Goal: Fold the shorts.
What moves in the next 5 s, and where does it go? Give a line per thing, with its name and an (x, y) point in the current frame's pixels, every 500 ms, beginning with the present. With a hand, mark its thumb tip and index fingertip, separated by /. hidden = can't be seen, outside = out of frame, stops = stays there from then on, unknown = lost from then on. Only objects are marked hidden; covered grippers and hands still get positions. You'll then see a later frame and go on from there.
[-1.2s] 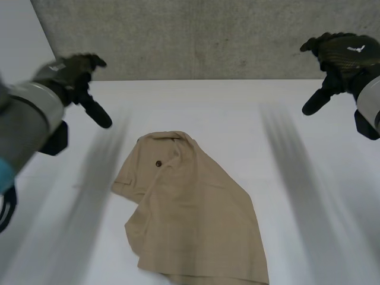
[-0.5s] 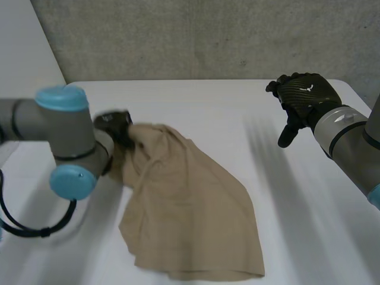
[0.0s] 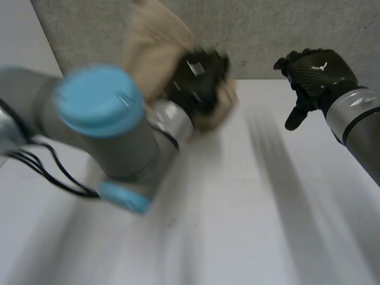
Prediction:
khaki shorts: (170, 83) (201, 176) (201, 176) (200, 141) (199, 33) (198, 130) (200, 135) (203, 139) (200, 143) (201, 176) (204, 169)
left gloved robot hand: (212, 107)/(227, 71) (210, 153)/(233, 85) (140, 173)/(147, 118) (140, 160)/(144, 141) outside (141, 178)/(149, 155) (138, 179)/(144, 158) (134, 180)/(139, 160) (115, 183)/(123, 163) (116, 190)/(131, 169) (145, 150)/(157, 118)
right gloved robot hand: (289, 127)/(275, 67) (300, 120)/(286, 61) (258, 162)/(239, 119) (254, 151)/(245, 134) outside (262, 165)/(250, 142) (266, 174)/(255, 152) (270, 183)/(259, 163) (276, 180)/(264, 158) (282, 189)/(266, 167) (281, 154)/(268, 119)

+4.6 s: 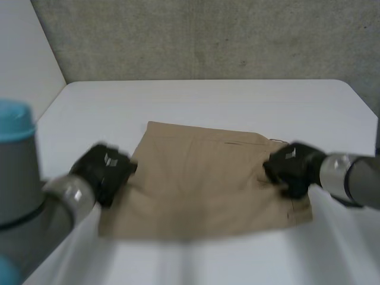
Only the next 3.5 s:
khaki shorts: (202, 184) (205, 166) (206, 159) (227, 164) (226, 165) (216, 166) (214, 171) (215, 174)
left gloved robot hand: (118, 191)/(134, 170) (152, 139)/(162, 104) (148, 152)/(158, 105) (134, 169)/(144, 115) (133, 146)/(140, 88) (157, 150)/(164, 98) (188, 175)/(198, 135) (188, 182)/(198, 149)
right gloved robot hand: (283, 192)/(267, 170) (280, 144)/(268, 106) (282, 165)/(272, 127) (311, 169)/(302, 142) (251, 178)/(225, 144) (221, 177)/(194, 133) (249, 158)/(236, 111) (242, 162)/(227, 120)

